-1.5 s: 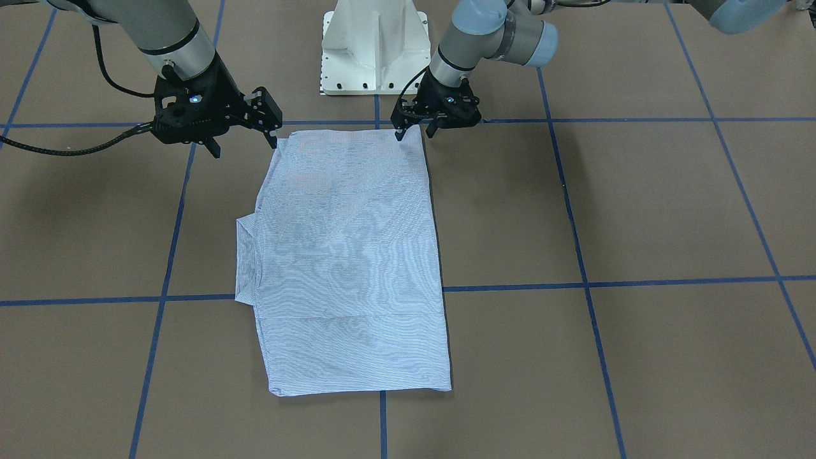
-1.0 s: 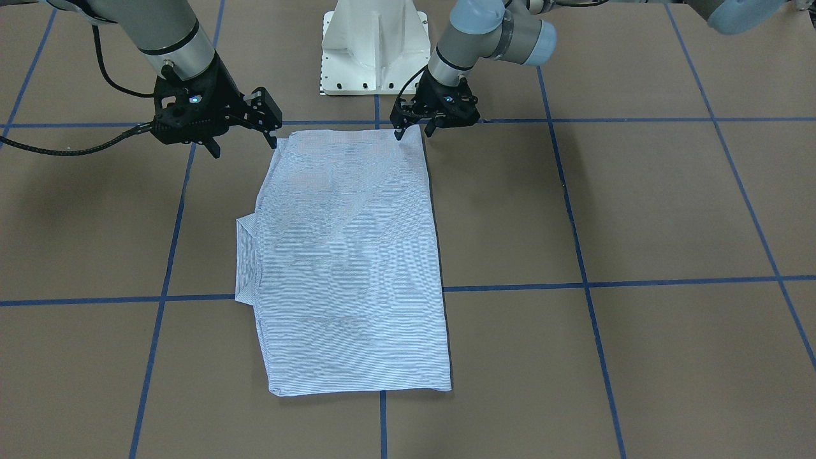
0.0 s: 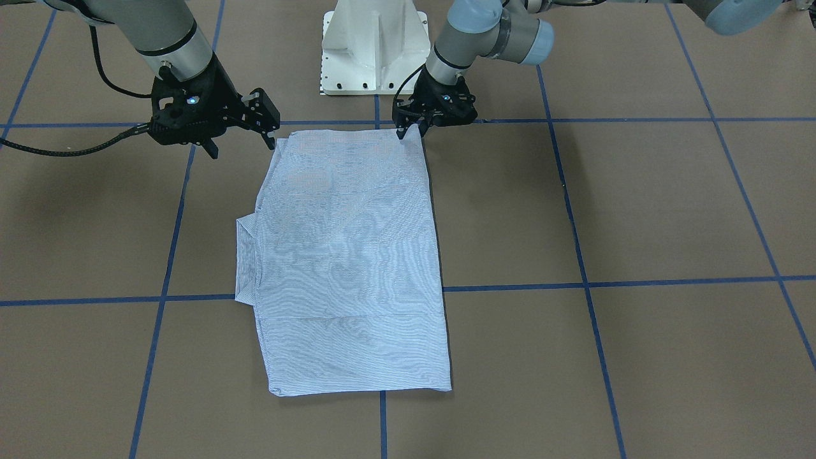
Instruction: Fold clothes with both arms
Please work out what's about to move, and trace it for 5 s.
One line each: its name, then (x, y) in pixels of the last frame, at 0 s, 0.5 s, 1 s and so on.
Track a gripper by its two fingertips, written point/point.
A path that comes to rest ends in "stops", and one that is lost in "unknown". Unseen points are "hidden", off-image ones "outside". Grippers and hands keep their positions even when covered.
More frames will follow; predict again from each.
robot's right gripper: (271, 147)/(219, 156) (271, 147)/(219, 156) (270, 143)/(218, 152) (288, 138)/(239, 141) (314, 135)/(270, 132) (328, 136)/(288, 129) (320, 145)/(282, 135) (315, 147)/(277, 137) (312, 151)/(275, 141) (312, 153)/(274, 142) (306, 154)/(281, 147)

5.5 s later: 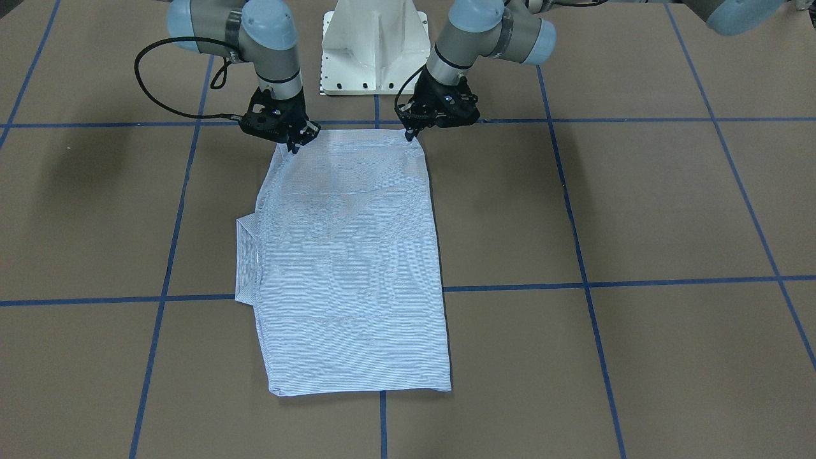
robot's right gripper: (300, 153)/(288, 150) (297, 151)/(295, 151) (311, 154)/(282, 146) (309, 153)/(277, 147) (309, 153)/(275, 146) (308, 153)/(273, 145) (308, 152)/(274, 144) (305, 153)/(279, 146) (302, 152)/(284, 148) (303, 150)/(292, 148) (302, 149)/(300, 148)

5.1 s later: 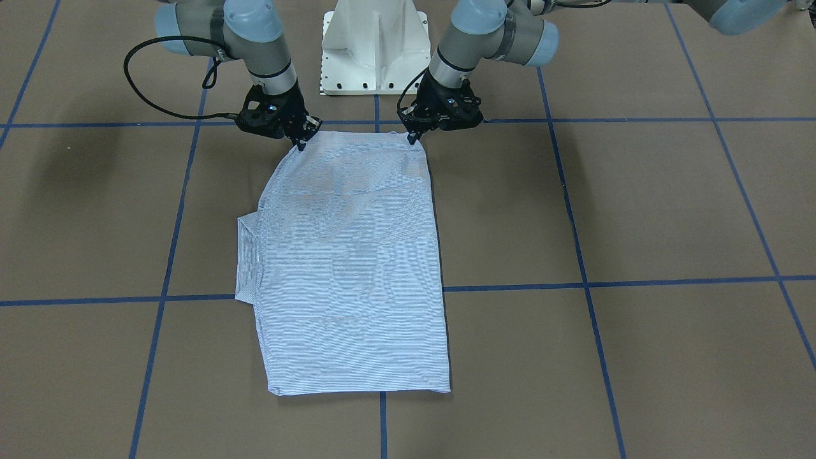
light blue striped shirt: (349, 266) (350, 222) (351, 177) (352, 132) (353, 139) (354, 148) (352, 168) (350, 183) (349, 188) stops
robot's left gripper: (410, 142)/(410, 142) (412, 127)/(411, 127) (417, 88)/(417, 89) (431, 32)/(430, 32) (427, 20)/(427, 20) (432, 57)/(432, 57) (422, 114)/(422, 114) (427, 139)/(426, 139) (412, 180)/(412, 180) (411, 199)/(411, 199) (408, 217)/(408, 217)
robot's right gripper: (302, 149)/(300, 149) (303, 137)/(301, 137) (307, 84)/(305, 84) (307, 23)/(305, 23) (308, 27)/(306, 27) (298, 80)/(296, 80) (290, 119)/(288, 119) (293, 147)/(291, 147) (295, 173)/(293, 172) (293, 190)/(291, 189) (288, 194)/(286, 193)

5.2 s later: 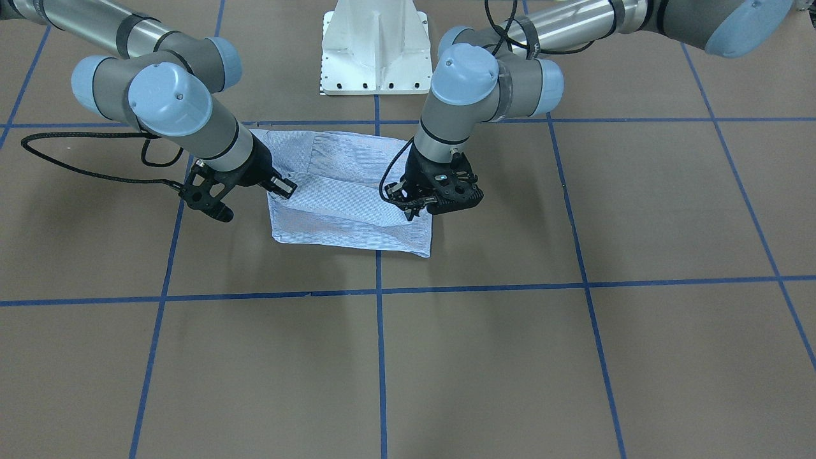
robot's left gripper: (411, 220)/(411, 220) (413, 223)/(413, 223) (438, 231)/(416, 237) (505, 224)/(461, 232) (519, 206)/(473, 214) (528, 207)/(483, 215) (530, 207)/(485, 216) (532, 208)/(486, 215) (606, 234)/(553, 233) (791, 243)/(724, 231) outside
robot's right gripper: (286, 197)/(284, 196) (289, 208)/(277, 200) (292, 218)/(258, 198) (306, 199)/(266, 187) (348, 184)/(305, 182) (360, 220)/(316, 221) (349, 262)/(303, 263) (324, 283)/(275, 285) (197, 301)/(138, 309) outside outside

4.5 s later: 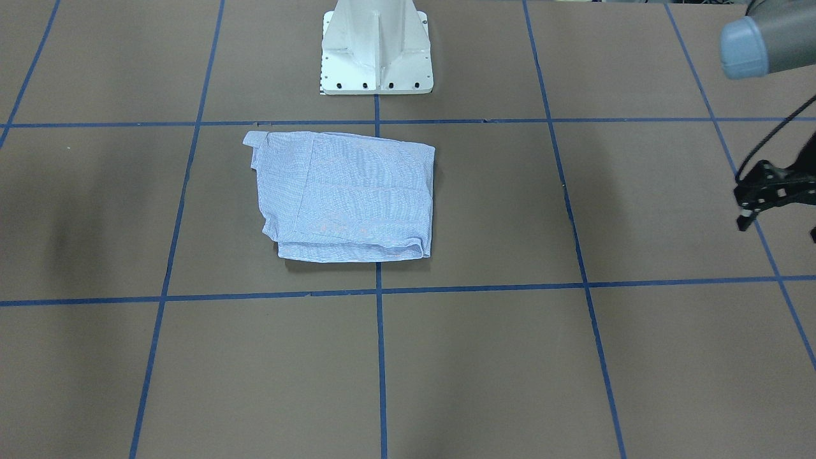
robot's left gripper: (799, 243)/(731, 231) outside outside outside outside outside stops

